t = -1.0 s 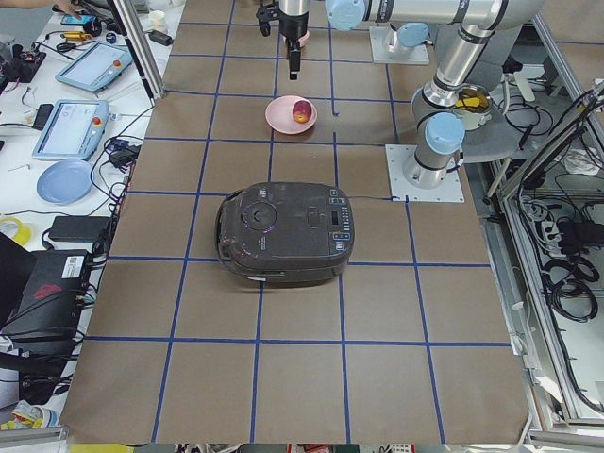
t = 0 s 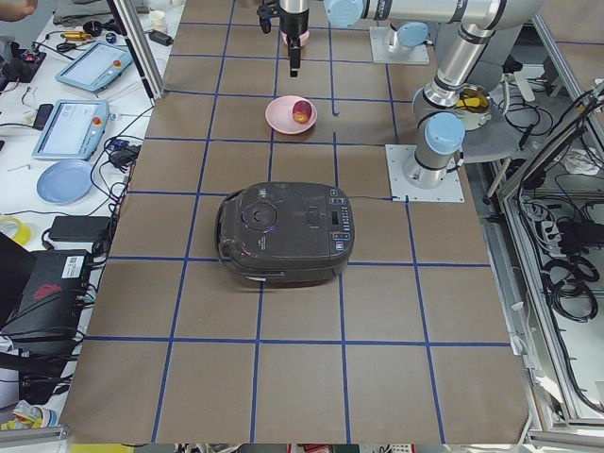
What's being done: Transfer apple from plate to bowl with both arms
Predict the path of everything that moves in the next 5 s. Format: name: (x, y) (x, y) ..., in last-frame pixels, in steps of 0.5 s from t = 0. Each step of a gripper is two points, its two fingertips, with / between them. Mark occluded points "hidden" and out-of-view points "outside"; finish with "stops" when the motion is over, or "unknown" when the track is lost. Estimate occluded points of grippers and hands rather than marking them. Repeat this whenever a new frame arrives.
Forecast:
right gripper: (293, 76)/(294, 62) (293, 75)/(294, 61) (293, 75)/(294, 61) (293, 76)/(294, 62) (293, 78)/(293, 64) (299, 86)/(299, 72) (305, 95)/(305, 81) (307, 102)/(306, 89) (305, 109)/(304, 97) (303, 116)/(302, 104) (299, 114)/(298, 103)

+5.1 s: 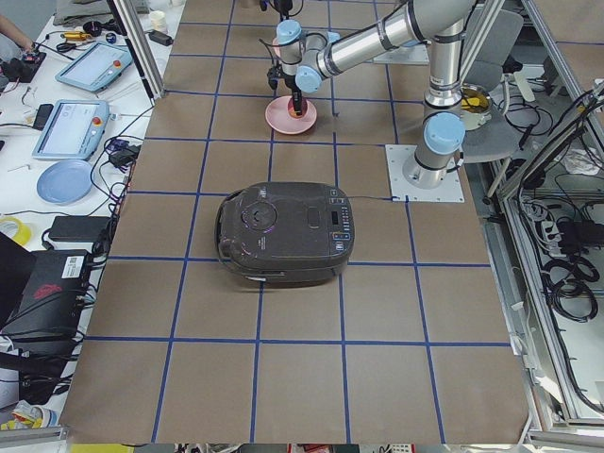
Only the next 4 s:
red apple: (297, 108) (290, 89) (282, 71) (289, 63) (294, 60) (296, 64) stops
small pink bowl: (287, 43) (292, 55) (297, 68) stops
right gripper: (298, 113)/(297, 102) (294, 95)/(288, 85) (290, 76)/(280, 68) (297, 65)/(284, 61) (303, 61)/(287, 59) (307, 65)/(288, 62) (303, 60)/(290, 53) (297, 51)/(292, 42) (293, 44)/(293, 32)

